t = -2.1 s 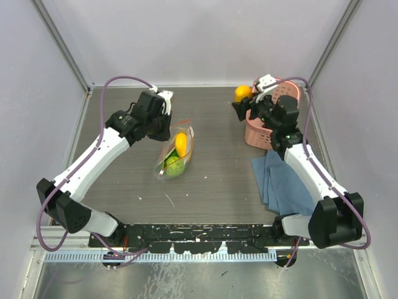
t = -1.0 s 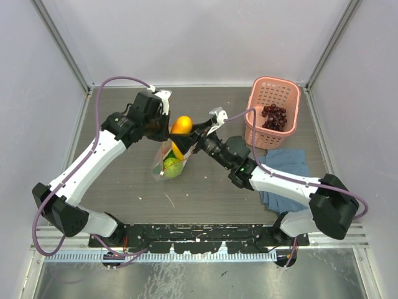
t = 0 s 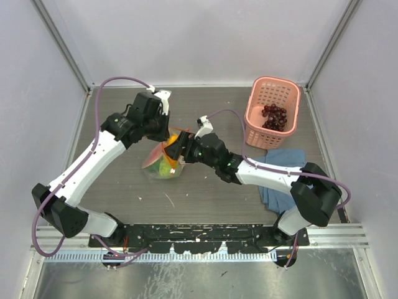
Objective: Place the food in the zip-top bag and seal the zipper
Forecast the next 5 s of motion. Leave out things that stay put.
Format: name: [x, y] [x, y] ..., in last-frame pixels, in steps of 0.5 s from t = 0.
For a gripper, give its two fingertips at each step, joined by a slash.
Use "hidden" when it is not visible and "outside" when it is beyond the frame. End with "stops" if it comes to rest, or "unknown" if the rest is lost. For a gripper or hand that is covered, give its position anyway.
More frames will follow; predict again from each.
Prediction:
clear zip-top bag: [166, 155] [167, 155] [167, 155] [167, 154] [172, 149] [173, 144] [174, 142] [175, 143] [173, 147] stops
orange mango: [171, 148] [162, 155] [163, 153] [164, 153] [165, 150] [163, 146] [162, 148] [162, 152] [160, 153] stops
yellow fruit: [173, 148] [172, 148] [174, 147] [175, 146] [179, 143] [178, 135] [176, 134] [174, 137] [175, 141] stops
bumpy green fruit: [167, 168] [168, 168] [168, 169] [167, 169] [175, 165] [178, 155] [179, 154] [180, 157] [176, 162] stops
watermelon slice: [154, 159] [154, 162] [155, 163] [155, 163] [166, 160] [168, 155] [169, 157] [169, 162] [166, 161] stops
robot's left gripper: [168, 135]/[168, 135] [167, 135]/[168, 135] [167, 135]/[167, 135] [166, 134]/[167, 134] [162, 132]/[162, 132] [158, 128]/[158, 128] [158, 129]/[159, 129] stops
robot's right gripper: [164, 150]/[178, 152] [164, 151]/[180, 150] [178, 145]/[195, 142] [186, 151]/[190, 150] [192, 136]/[192, 136] [197, 122]/[198, 122] [195, 124]/[196, 124] [201, 121]/[211, 117] [234, 109]/[255, 107] [261, 111]/[283, 111] [263, 124]/[281, 125]

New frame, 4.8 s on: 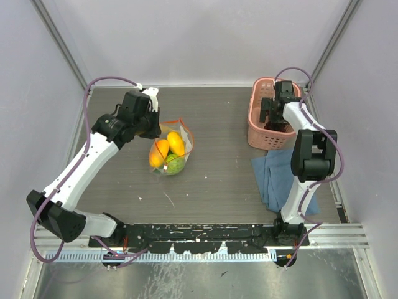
bunch of dark red grapes: [275, 120] [274, 119] [271, 116] [270, 112] [270, 103] [250, 100] [214, 107] [192, 118] [175, 130] [172, 136] [173, 131]
robot's right gripper: [264, 122]/[284, 123] [264, 125]/[274, 125] [269, 118]/[270, 118] [274, 105]/[275, 105] [279, 89]/[280, 90] [256, 88]/[257, 88] [219, 96]/[220, 95] [190, 104]/[191, 104] [173, 116]/[173, 115] [168, 124]/[168, 124] [171, 113]/[171, 113]

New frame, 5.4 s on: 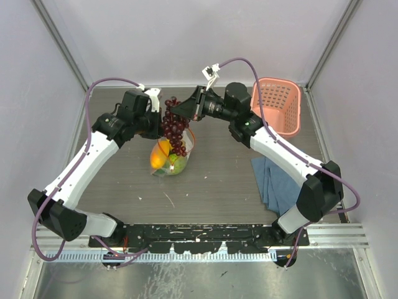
clear zip-top bag: [172, 149] [172, 150] [171, 152] [171, 154] [170, 155] [169, 156] [170, 156] [169, 156] [176, 152] [196, 151] [202, 151]
orange mango: [160, 154] [160, 155] [159, 157] [158, 157] [155, 156] [153, 154] [153, 154] [152, 154] [161, 154] [203, 152] [216, 151]
bunch of dark red grapes: [175, 126] [174, 123] [174, 131] [173, 139] [173, 148] [172, 156] [174, 156] [175, 155] [178, 154] [192, 155] [197, 155]
yellow fruit: [175, 145] [174, 145] [174, 147] [175, 149] [173, 146] [170, 142] [170, 142] [170, 142] [180, 139] [202, 139] [209, 141]
bumpy green fruit: [177, 164] [176, 163] [175, 164] [175, 166] [173, 166] [171, 164] [171, 164] [171, 164] [180, 165] [206, 166] [214, 166]
watermelon slice: [164, 165] [163, 167] [162, 169] [160, 169] [156, 167] [152, 164] [152, 164] [152, 163] [165, 161] [195, 164] [204, 164]
robot's left gripper: [164, 133]/[165, 133] [165, 134]/[165, 134] [165, 134]/[165, 134] [165, 134]/[165, 134] [167, 134]/[167, 134] [169, 135]/[169, 135] [169, 135]/[169, 135] [169, 135]/[170, 135] [171, 136]/[171, 136] [183, 139]/[183, 139] [188, 137]/[191, 137]
robot's right gripper: [172, 109]/[172, 109] [169, 107]/[170, 107] [169, 125]/[170, 125] [166, 137]/[166, 137] [167, 147]/[167, 146] [167, 151]/[171, 149] [177, 145]/[185, 139] [195, 154]/[201, 150] [195, 149]/[196, 149] [206, 140]/[206, 140] [211, 141]/[211, 141]

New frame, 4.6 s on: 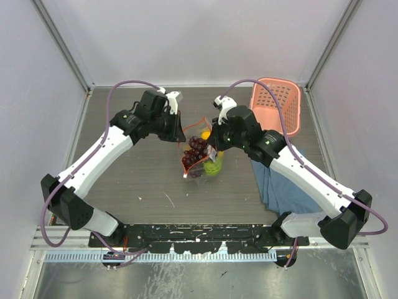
clear zip-top bag: [201, 151] [202, 151] [202, 151] [201, 151] [201, 151] [192, 162] [190, 167] stops
orange mango: [213, 151] [217, 151] [217, 150] [217, 149] [217, 153] [205, 170] [196, 180] [196, 180] [200, 179] [197, 182] [196, 182]
bunch of dark red grapes: [195, 155] [197, 155] [195, 154] [195, 154] [195, 152] [186, 159] [185, 163] stops
yellow fruit: [207, 140] [210, 141] [208, 140] [208, 140] [210, 143] [202, 158] [203, 166] [202, 167] [205, 167] [204, 170] [203, 171]
bumpy green fruit: [213, 166] [215, 166] [213, 165] [213, 164] [210, 167] [192, 178] [182, 183] stops
watermelon slice: [203, 164] [205, 164] [204, 164] [204, 164] [200, 167] [182, 179] [174, 179] [172, 178] [173, 177] [171, 178] [170, 179]
robot's left gripper: [185, 139]/[185, 139] [186, 135]/[191, 136] [168, 150]/[179, 151] [179, 170]/[190, 172] [185, 166]/[186, 166] [174, 161]/[175, 162] [169, 167]/[170, 168] [169, 165]/[170, 166] [169, 161]/[170, 162] [176, 159]/[177, 161] [176, 159]/[177, 160]
robot's right gripper: [208, 141]/[208, 141] [210, 140]/[211, 140] [210, 136]/[210, 136] [209, 136]/[209, 136] [211, 137]/[211, 137] [213, 139]/[218, 137] [201, 142]/[212, 134] [208, 148]/[213, 144] [220, 145]/[225, 142] [207, 156]/[219, 139] [196, 166]/[199, 139]

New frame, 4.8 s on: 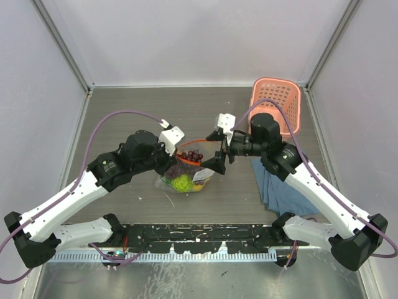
clear zip-top bag: [188, 168] [188, 169] [187, 170] [186, 172] [188, 173] [190, 172] [190, 171] [189, 172] [192, 173] stops
bumpy green fruit: [182, 183] [182, 184] [183, 185] [186, 183] [188, 182] [190, 181] [190, 181] [187, 182] [184, 183] stops
robot's left gripper: [175, 159]/[176, 160] [177, 160]/[178, 161] [178, 162]/[179, 163] [178, 162]/[179, 163] [172, 150]/[179, 158] [174, 151]/[184, 159] [181, 153]/[183, 156] [180, 157]/[180, 158] [179, 160]/[179, 161] stops
robot's right gripper: [200, 164]/[205, 139] [190, 166]/[191, 140] [189, 167]/[188, 145] [191, 159]/[191, 155] [196, 157]/[196, 157] [197, 157]/[197, 156] [196, 157]/[196, 156] [195, 158]/[195, 157] [184, 156]/[184, 143] [174, 160]/[173, 150] [173, 158]/[173, 155]

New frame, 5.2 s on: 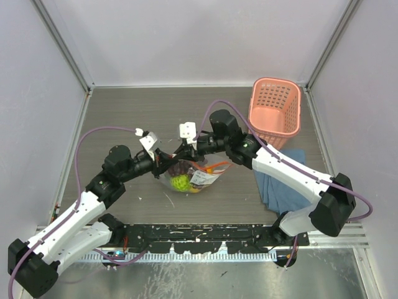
bunch of dark red grapes: [187, 168] [192, 166] [194, 169] [194, 170] [191, 170] [189, 168] [192, 168] [192, 166] stops
robot's left gripper: [177, 158]/[177, 159] [173, 152]/[178, 156] [180, 151]/[187, 162] [189, 157]/[190, 161] [189, 160]/[189, 160] [184, 154]/[184, 154] [183, 153]/[186, 159] [190, 148]/[193, 157] [193, 157]/[193, 158] stops
robot's right gripper: [175, 156]/[174, 154] [182, 154]/[182, 151] [183, 154]/[183, 152] [184, 156]/[184, 153] [185, 155]/[185, 152] [190, 153]/[190, 150] [192, 152]/[193, 149] [189, 151]/[189, 148] [190, 151]/[190, 149] [194, 154]/[195, 151] [189, 153]/[188, 147]

